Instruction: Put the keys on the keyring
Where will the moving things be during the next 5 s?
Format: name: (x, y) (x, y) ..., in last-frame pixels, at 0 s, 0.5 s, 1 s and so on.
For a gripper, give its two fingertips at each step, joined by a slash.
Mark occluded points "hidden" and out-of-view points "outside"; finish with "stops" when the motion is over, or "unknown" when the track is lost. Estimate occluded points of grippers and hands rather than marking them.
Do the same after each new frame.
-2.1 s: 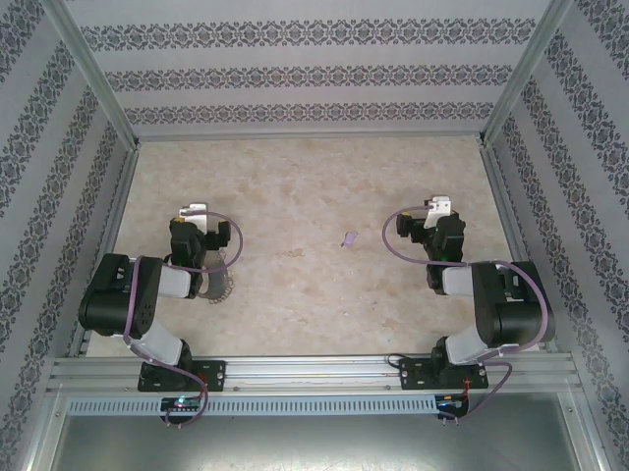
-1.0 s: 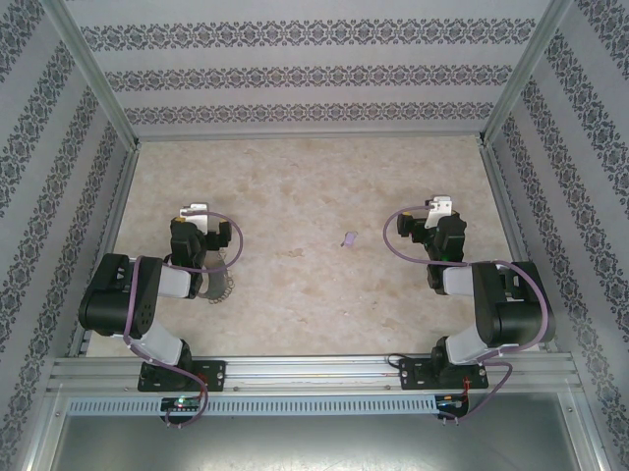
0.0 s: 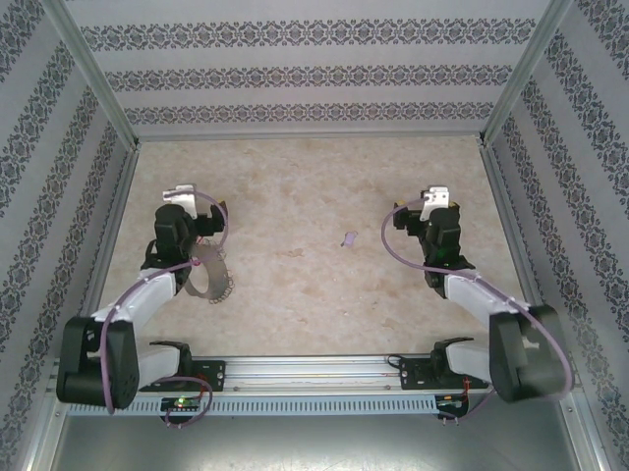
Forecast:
large metal keyring with tagged keys: (208, 272) (208, 272) (222, 273) (246, 275) (255, 274) (259, 273) stops
robot's left gripper: (183, 204)/(218, 202) (204, 242)/(232, 228) (211, 258)/(238, 243) (242, 258)/(269, 246) (267, 245)/(293, 236) (223, 236)/(237, 228) (226, 241)/(239, 233) (238, 241)/(256, 235) (238, 244)/(256, 240) (237, 247)/(250, 245) (237, 249)/(248, 247)
robot's right gripper: (404, 202)/(440, 203) (364, 211)/(395, 210) (350, 218)/(380, 215) (367, 206)/(398, 206) (359, 213)/(388, 213) (286, 208)/(305, 202) (266, 226)/(280, 221) (267, 232)/(280, 228) (276, 238)/(289, 235) (273, 237)/(285, 233) (260, 240)/(269, 237)

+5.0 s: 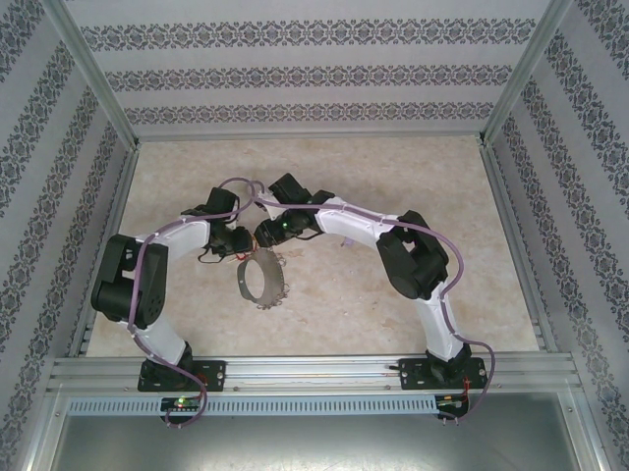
large metal keyring with tagged keys: (261, 274) (261, 274) (261, 274) (261, 274) (261, 274) (263, 269) (267, 261) (273, 256) (292, 258) (297, 263) (300, 252)
robot's left gripper: (237, 249)/(248, 247) (245, 243)/(258, 242) (255, 241)/(262, 242) (255, 245)/(260, 246) (255, 247)/(260, 247) (256, 248)/(258, 248) (258, 241)/(258, 241) (276, 230)/(276, 230) (296, 233)/(296, 233) stops
robot's right gripper: (260, 240)/(269, 236) (277, 232)/(292, 228) (289, 231)/(305, 227) (290, 231)/(307, 227) (292, 230)/(308, 227) (293, 228)/(310, 224) (298, 228)/(314, 224) (308, 227)/(321, 214) (309, 231)/(310, 228) (304, 242)/(307, 229) (301, 238)/(303, 230)

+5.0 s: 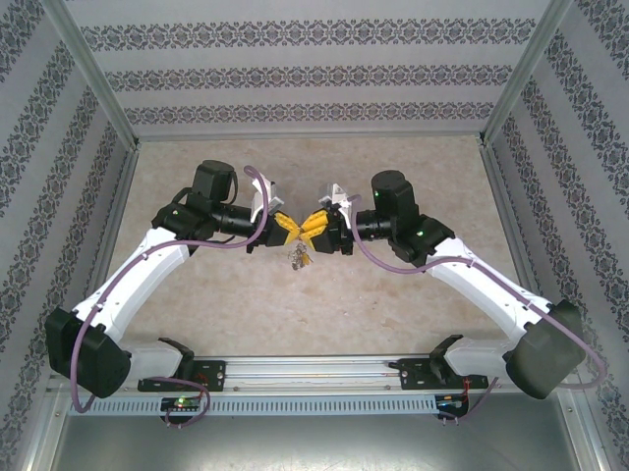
large metal keyring with tagged keys: (300, 252) (296, 258) (295, 262) (302, 260) (294, 248) (291, 245) (299, 246) (300, 250) (297, 261) stops
robot's left gripper: (299, 233)/(299, 233) (299, 235)/(299, 235) (298, 231)/(299, 237) (294, 224)/(295, 235) (296, 219)/(296, 226) (297, 221)/(297, 222) (295, 221)/(295, 221) (294, 233)/(295, 233) (294, 239)/(294, 239) stops
robot's right gripper: (301, 238)/(303, 230) (301, 236)/(301, 233) (301, 234)/(301, 234) (303, 232)/(303, 232) (303, 226)/(303, 226) (304, 223)/(304, 223) (313, 233)/(318, 218) (309, 228)/(312, 214) (304, 239)/(306, 224) (299, 244)/(300, 235) (301, 239)/(301, 239)

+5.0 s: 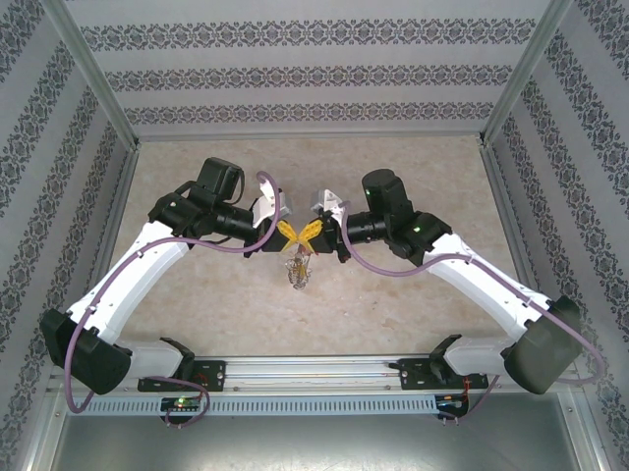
large metal keyring with tagged keys: (299, 265) (302, 256) (306, 248) (305, 245) (305, 243) (302, 245) (305, 239) (308, 237) (303, 238) (297, 241) (292, 242)
robot's left gripper: (296, 241)/(296, 241) (285, 230)/(286, 241) (292, 205)/(292, 216) (297, 199)/(296, 209) (302, 207)/(301, 215) (307, 210)/(307, 215) (308, 213)/(308, 213) (308, 217)/(308, 217) (304, 224)/(304, 225) (290, 226)/(290, 226) (285, 220)/(285, 220)
robot's right gripper: (300, 240)/(300, 240) (312, 226)/(312, 226) (313, 213)/(313, 213) (312, 213)/(312, 213) (312, 211)/(312, 211) (311, 212)/(311, 212) (310, 212)/(310, 212) (327, 219)/(334, 197) (353, 202)/(368, 198) (340, 228)/(356, 227) (351, 230)/(365, 229)

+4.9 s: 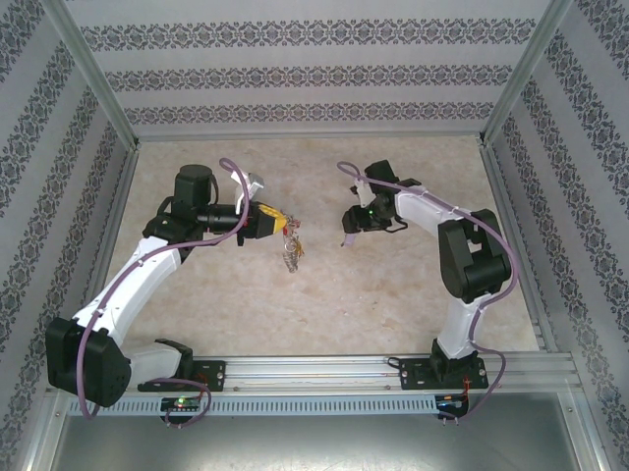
key with purple tag: (349, 238) (349, 238) (349, 238) (349, 238) (349, 238) hidden hidden (349, 238) (348, 238) (341, 241) (333, 244)
robot's right gripper: (348, 228)/(363, 227) (352, 234)/(363, 233) (350, 233)/(360, 232) (350, 233)/(359, 232) (346, 237)/(354, 236) (340, 241)/(349, 240) (336, 242)/(351, 239) (344, 239)/(365, 240) (345, 236)/(364, 237) (333, 240)/(351, 238) (325, 242)/(342, 241)

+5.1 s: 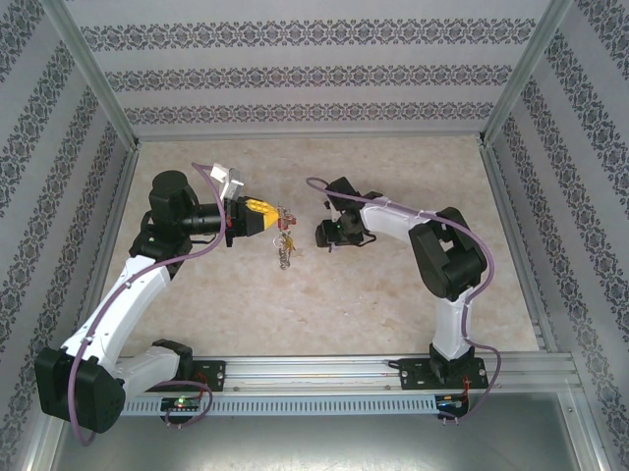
key with purple tag: (331, 244) (325, 246) (323, 245) (323, 246) (321, 247) (320, 249) (319, 249) (320, 249) (320, 248) (324, 249) (328, 250)
robot's right gripper: (322, 243)/(339, 242) (315, 250)/(331, 249) (319, 229)/(335, 226) (319, 234)/(332, 232) (319, 240)/(329, 238) (320, 242)/(328, 241) (314, 243)/(323, 240) (318, 242)/(327, 239) (316, 241)/(325, 237) (320, 242)/(326, 239) (325, 241)/(326, 241)

